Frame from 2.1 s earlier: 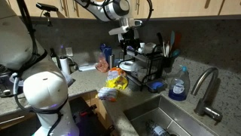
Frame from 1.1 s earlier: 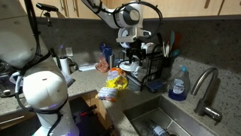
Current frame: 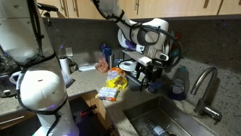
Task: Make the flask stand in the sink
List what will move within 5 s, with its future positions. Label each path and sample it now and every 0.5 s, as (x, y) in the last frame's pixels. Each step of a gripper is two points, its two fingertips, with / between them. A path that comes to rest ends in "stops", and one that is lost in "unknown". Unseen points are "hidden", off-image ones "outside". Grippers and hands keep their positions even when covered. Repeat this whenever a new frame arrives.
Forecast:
gripper: (147, 86)/(138, 79) (147, 87)/(138, 80) (151, 95)/(142, 85) (158, 102)/(149, 91) (164, 115)/(155, 101) (165, 128)/(158, 111) (167, 132)/(160, 116) (169, 133)/(161, 117) outside/(164, 124) outside/(161, 128) outside/(158, 125)

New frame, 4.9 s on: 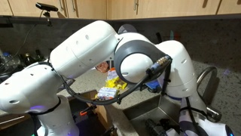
black and white patterned flask: (158, 130) (157, 130) (162, 132) (170, 130) (169, 121) (164, 120) (160, 121) (158, 123) stops
curved metal faucet: (206, 94) (206, 94) (206, 93) (204, 92) (202, 91) stops
gripper: outside/(158, 126) (164, 134)/(160, 127) (165, 131)/(163, 128) (173, 126)/(171, 125) (167, 115)/(165, 113) (161, 112)/(159, 111) (157, 115)/(155, 114) (155, 117)/(153, 116) (154, 117)/(152, 116) (159, 117)/(152, 113) (163, 113)/(151, 106)

